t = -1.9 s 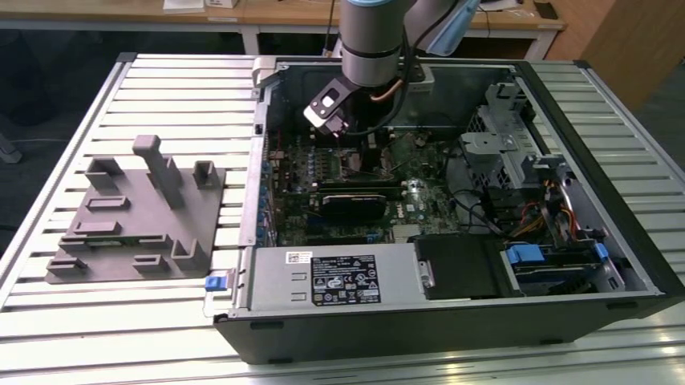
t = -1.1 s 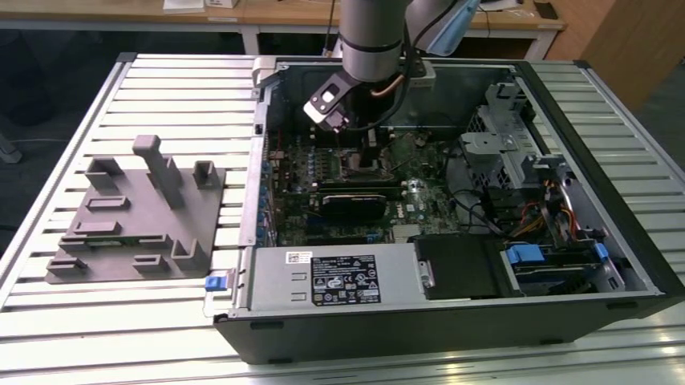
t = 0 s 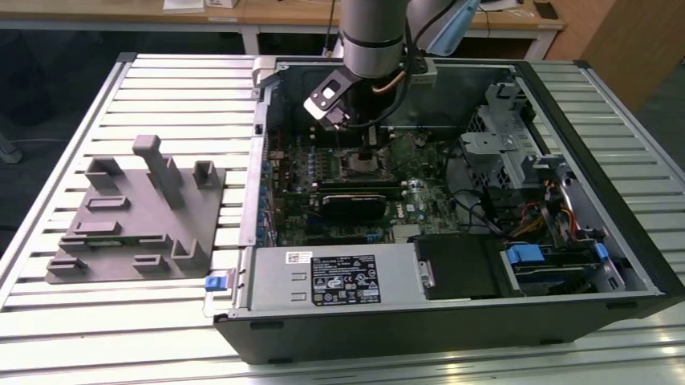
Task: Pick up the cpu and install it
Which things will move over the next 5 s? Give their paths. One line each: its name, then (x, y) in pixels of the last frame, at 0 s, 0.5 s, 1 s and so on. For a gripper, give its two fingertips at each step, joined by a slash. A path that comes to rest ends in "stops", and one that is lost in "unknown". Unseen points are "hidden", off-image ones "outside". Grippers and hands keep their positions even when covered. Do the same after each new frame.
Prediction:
gripper: (366, 161)/(365, 161) (366, 160)/(366, 160) (366, 160)/(366, 160) (366, 159)/(366, 159) (366, 159)/(366, 159) (366, 158)/(366, 158) (366, 152)/(366, 152) (367, 145)/(367, 145) (367, 141)/(367, 141) (368, 145)/(368, 145) (372, 146)/(372, 145)

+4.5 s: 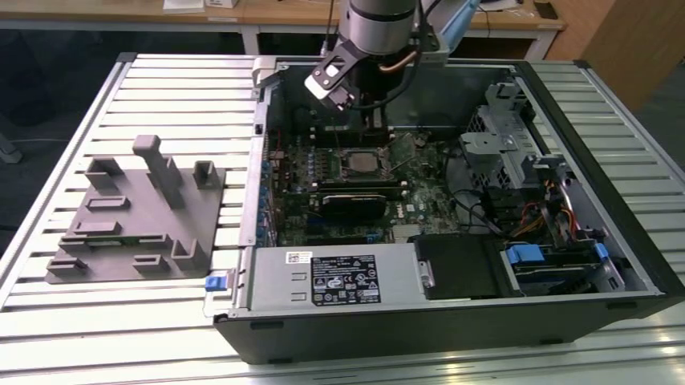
gripper: (368, 145)/(368, 145) (372, 146)/(372, 145) (373, 143)/(373, 143) (375, 143)/(375, 143) (382, 142)/(382, 142) (386, 142)/(386, 142) (388, 142)/(388, 142) (393, 142)/(392, 142) (397, 142)/(397, 141) stops

